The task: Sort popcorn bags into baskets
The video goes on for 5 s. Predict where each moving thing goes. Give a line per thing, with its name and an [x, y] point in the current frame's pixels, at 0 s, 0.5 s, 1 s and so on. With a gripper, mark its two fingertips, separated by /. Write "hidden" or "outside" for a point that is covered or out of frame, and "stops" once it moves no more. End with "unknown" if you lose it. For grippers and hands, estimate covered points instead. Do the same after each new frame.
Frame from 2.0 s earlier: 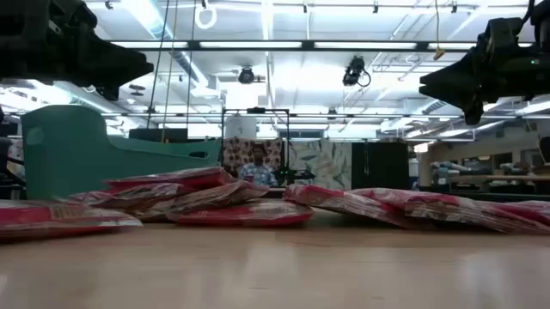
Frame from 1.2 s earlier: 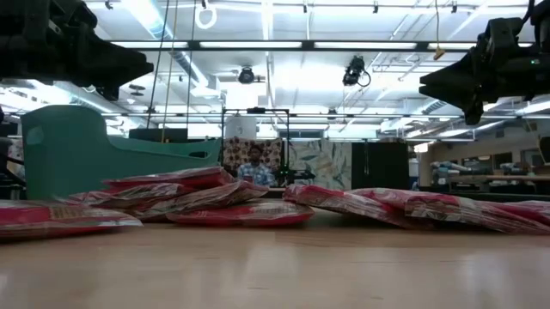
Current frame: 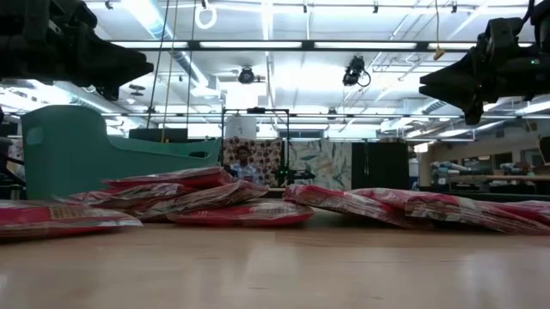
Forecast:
robot's left gripper: [152, 67]/[147, 60] [152, 67]/[147, 60] [152, 64]/[147, 55] [152, 40]/[147, 28] [150, 16]/outside [190, 29]/[181, 12] [215, 72]/[212, 52] [229, 95]/[234, 91] [222, 140]/[224, 155] [214, 148]/[215, 168] [209, 183]/[206, 205]

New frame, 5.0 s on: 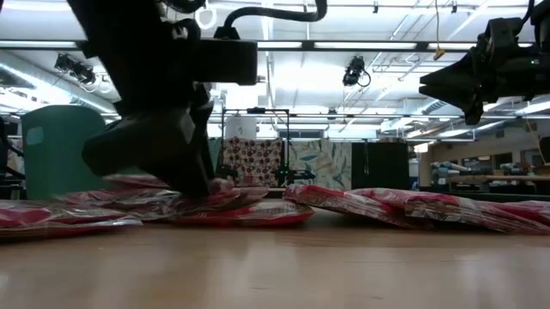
red popcorn bag: [169, 183] [170, 183] [182, 158] [188, 110] [195, 54] [179, 59] [157, 78] [147, 101] [154, 126] [149, 140] [131, 146]
robot's left gripper: [209, 183]/[206, 205] [204, 191]/[203, 199] [226, 130]/[226, 130] [220, 48]/[220, 48] outside outside [190, 33]/[190, 33] [161, 67]/[161, 67] [165, 99]/[165, 99] [173, 110]/[173, 110] [140, 123]/[134, 122]

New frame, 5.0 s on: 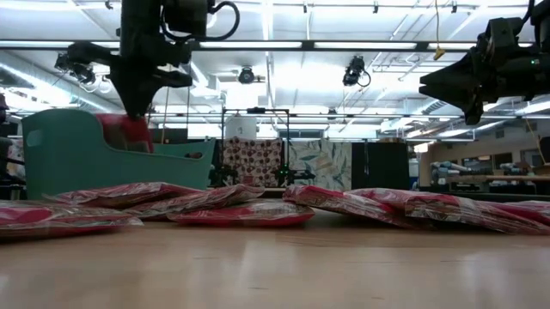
red popcorn bag: [125, 195] [125, 195] [125, 195] [125, 195] [125, 195] [125, 197] [126, 198] [132, 189] [148, 157] [171, 109] [193, 62]
robot's left gripper: [140, 123]/[134, 122] [145, 119]/[135, 117] [150, 122]/[141, 119] [124, 126]/[107, 123] [150, 161]/[138, 170] [158, 184]/[139, 213] [146, 187]/[131, 208] [135, 190]/[134, 192] [152, 121]/[152, 121] [190, 53]/[190, 53] [189, 9]/[189, 9]

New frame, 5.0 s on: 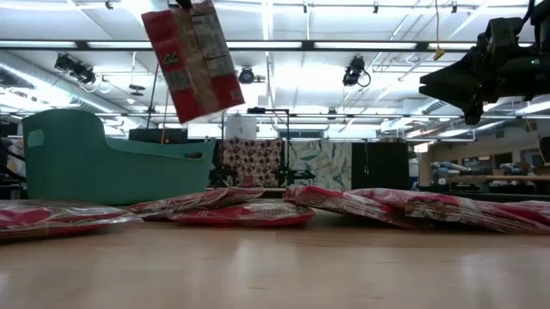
red popcorn bag: [193, 62] [191, 69] [171, 99] [151, 130] [135, 154] hidden hidden hidden hidden hidden hidden
robot's left gripper: [189, 9]/[189, 9] [190, 23]/[190, 23] [166, 73]/[166, 73] [163, 109]/[163, 109] [113, 137]/[112, 137] [132, 119]/[122, 120] [128, 90]/[116, 83] [46, 111]/[5, 105] outside outside outside

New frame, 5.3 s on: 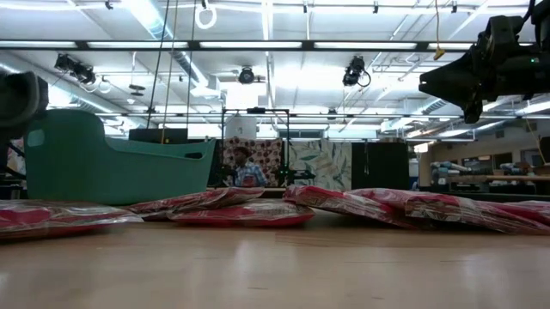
red popcorn bag: [41, 220] [41, 220] [41, 220] [46, 220] [42, 199] [57, 160] [78, 129] [113, 113] [151, 100] [173, 97] [169, 107]
robot's left gripper: outside outside outside outside outside [29, 101]/[29, 101] [105, 57]/[105, 57] [138, 41]/[138, 41] [161, 42]/[161, 42] [167, 54]/[167, 54] [165, 66]/[165, 66]

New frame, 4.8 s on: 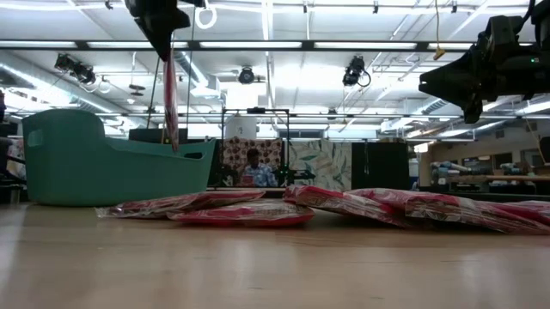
red popcorn bag: [171, 103] [166, 113] [165, 117] [163, 121] [162, 123] [163, 125] [162, 128] [165, 129] [165, 136] [162, 143] [162, 145]
teal plastic basket: [114, 160] [114, 160] [114, 160] [114, 160] [127, 161] [137, 161] stops
robot's left gripper: [167, 62]/[167, 62] [162, 71]/[162, 71] [157, 77]/[157, 77] [152, 84]/[152, 84] [144, 85]/[145, 85] [143, 86]/[143, 86] [142, 93]/[142, 93] [148, 88]/[149, 88] [129, 109]/[129, 109] [108, 118]/[108, 118] [105, 114]/[110, 113]

